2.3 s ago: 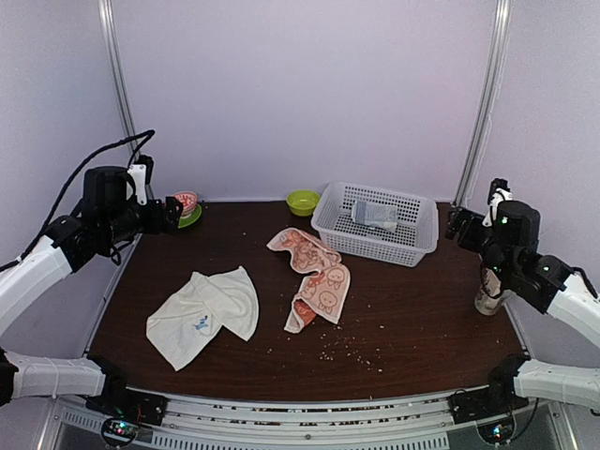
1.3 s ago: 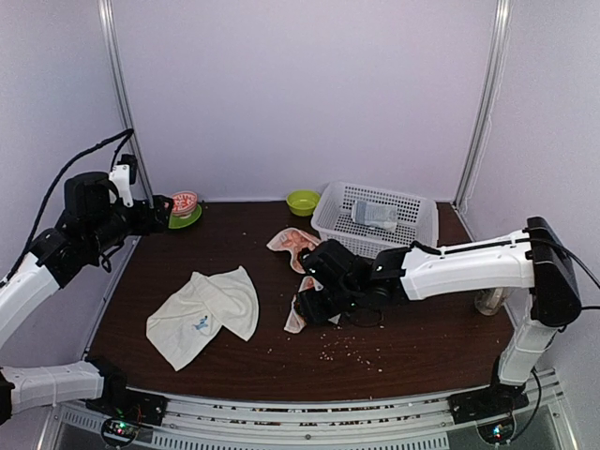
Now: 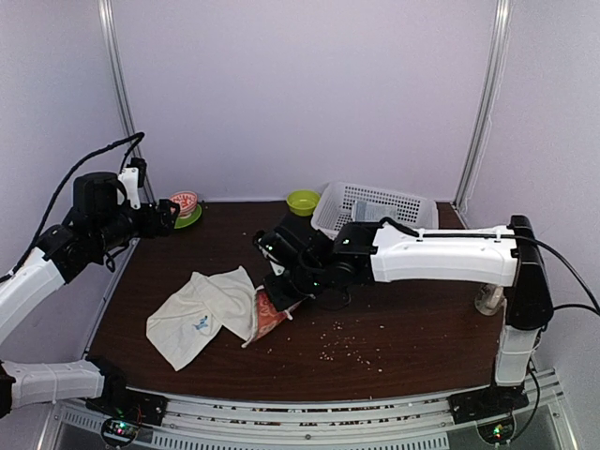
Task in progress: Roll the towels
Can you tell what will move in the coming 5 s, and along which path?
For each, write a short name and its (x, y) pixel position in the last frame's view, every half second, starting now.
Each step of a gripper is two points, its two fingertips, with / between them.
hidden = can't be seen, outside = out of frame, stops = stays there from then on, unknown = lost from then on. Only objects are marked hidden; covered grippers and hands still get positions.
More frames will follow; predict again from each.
orange bunny-print towel: (285, 289) (280, 290) (281, 290) (282, 289) (282, 289) (282, 289) (282, 289) (282, 289) (283, 286) (288, 278) (285, 327)
robot's left gripper: (145, 208)/(179, 208) (157, 217)/(187, 216) (242, 310)/(261, 324) (259, 337)/(271, 354) (258, 343)/(263, 350) (253, 334)/(253, 334) (247, 324)/(258, 338) (256, 342)/(265, 356) (254, 337)/(257, 341) (256, 306)/(257, 306) (265, 210)/(266, 210)
robot's right gripper: (270, 292)/(276, 289) (295, 317)/(312, 308) (346, 286)/(364, 283) (356, 282)/(374, 281) (357, 282)/(374, 280) (358, 279)/(375, 278) (358, 279)/(374, 277) (358, 278)/(375, 277) (359, 277)/(376, 276) (358, 277)/(374, 276) (417, 206)/(432, 210)

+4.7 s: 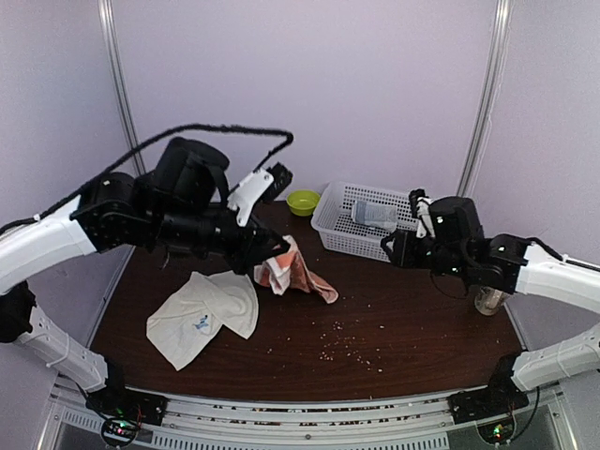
orange bunny-print towel: (291, 274) (280, 375) (271, 367) (265, 364) (263, 363) (293, 341) (331, 284) (327, 293) (330, 293) stops
robot's left gripper: (287, 248)/(287, 248) (235, 279)/(235, 279) (212, 276)/(213, 276) (204, 275)/(205, 276) (203, 276)/(203, 276) (209, 272)/(210, 272) (217, 284)/(249, 299) (221, 298)/(247, 307) (243, 292)/(258, 296) (247, 295)/(261, 295) (249, 298)/(263, 298)
robot's right gripper: (383, 242)/(399, 244) (402, 239)/(418, 241) (337, 356)/(352, 345) (340, 416)/(353, 401) (331, 417)/(341, 406) (376, 305)/(377, 305) (401, 316)/(401, 316) (398, 309)/(398, 309) (407, 304)/(408, 304) stops

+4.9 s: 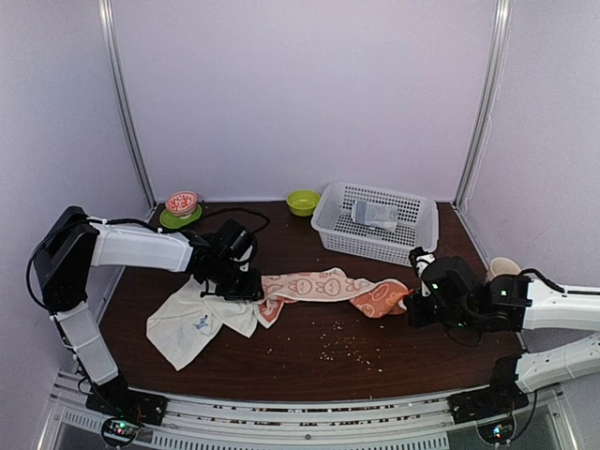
orange bunny-print towel: (332, 292) (332, 292) (337, 297) (337, 297) (337, 297) (337, 296) (338, 298) (341, 303) (354, 327) (352, 327) (357, 312)
robot's left gripper: (249, 296)/(263, 296) (256, 300)/(260, 299) (258, 292)/(258, 292) (255, 291)/(255, 291) (254, 290)/(254, 290) (253, 286)/(253, 286) (200, 202)/(200, 202) (190, 251)/(190, 251) (268, 291)/(268, 291) (277, 277)/(279, 276) (271, 261)/(271, 261)
robot's right gripper: (405, 300)/(406, 300) (405, 301)/(405, 301) (396, 302)/(417, 298) (408, 313)/(427, 318) (416, 317)/(424, 321) (420, 317)/(421, 318) (479, 208)/(479, 208) (498, 229)/(498, 228) (439, 264)/(440, 264) (431, 266)/(431, 266) (447, 257)/(447, 257)

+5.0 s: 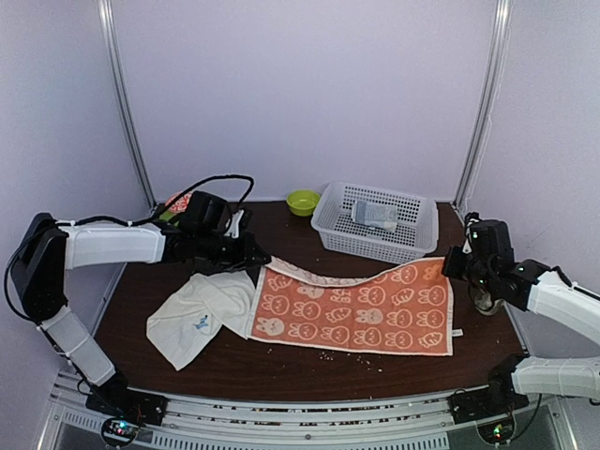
orange bunny-print towel: (357, 310) (356, 309) (356, 313) (352, 318) (350, 321) (352, 323) stops
robot's left gripper: (269, 261)/(269, 261) (261, 269)/(261, 269) (262, 279)/(262, 279) (260, 289)/(260, 289) (259, 297)/(259, 297) (256, 298)/(256, 298) (254, 304)/(254, 304) (253, 313)/(254, 313) (253, 321)/(262, 319) (231, 302)/(252, 301) (268, 292)/(285, 292)
robot's right gripper: (447, 256)/(448, 256) (438, 255)/(438, 255) (449, 270)/(450, 270) (448, 288)/(449, 288) (443, 303)/(443, 303) (457, 299)/(458, 299) (459, 304)/(460, 304) (454, 315)/(454, 316) (444, 318)/(460, 324) (435, 298)/(458, 308) (398, 324)/(415, 327)

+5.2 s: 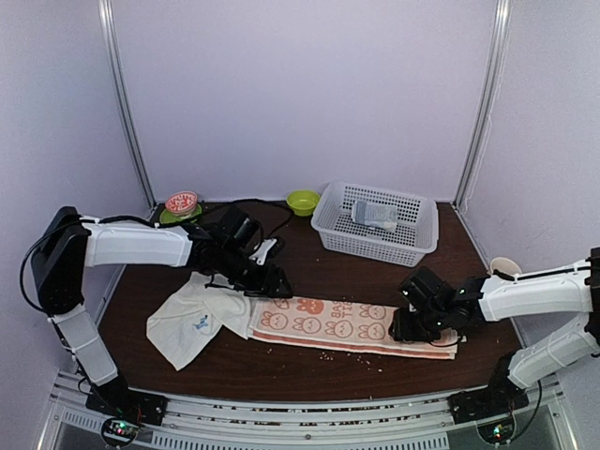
orange bunny-print towel: (353, 325) (353, 325) (355, 325) (355, 324) (355, 324) (355, 324) (347, 324) (331, 323) (315, 323) (307, 323) (307, 323)
white towel with blue emblem: (203, 313) (203, 313) (203, 313) (179, 313) (157, 314) (150, 314) stops
robot's left gripper: (277, 296)/(292, 296) (263, 324)/(272, 325) (237, 280)/(256, 278) (217, 304)/(222, 303) (190, 291)/(213, 288) (242, 313)/(259, 315) (257, 322)/(259, 322) (215, 318)/(215, 318) (204, 323)/(220, 322) (202, 326)/(217, 325) (200, 330)/(215, 330)
robot's right gripper: (389, 332)/(406, 333) (388, 334)/(408, 335) (389, 332)/(411, 332) (372, 316)/(395, 314) (362, 304)/(385, 303) (387, 306)/(410, 306) (392, 307)/(415, 307) (385, 298)/(408, 299) (402, 319)/(421, 323) (402, 329)/(413, 331) (405, 334)/(412, 336)

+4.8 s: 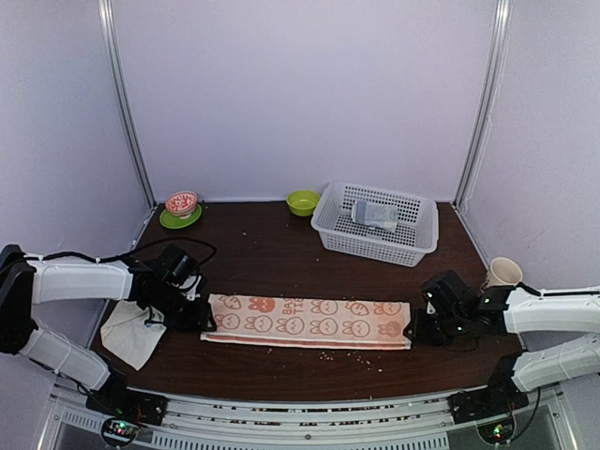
robot's left gripper: (201, 329)/(216, 329) (202, 330)/(212, 329) (203, 331)/(209, 331) (202, 331)/(211, 330) (207, 328)/(207, 328) (205, 325)/(205, 325) (202, 322)/(202, 322) (201, 329)/(202, 329) (202, 339)/(202, 339) (200, 306)/(222, 303) (234, 314)/(244, 312)
robot's right gripper: (404, 332)/(412, 334) (408, 335)/(408, 335) (409, 335)/(409, 335) (409, 335)/(409, 335) (409, 335)/(409, 335) (409, 334)/(409, 334) (412, 330)/(412, 330) (415, 336)/(415, 336) (414, 341)/(415, 341) (395, 304)/(414, 310) (381, 307)/(392, 314)

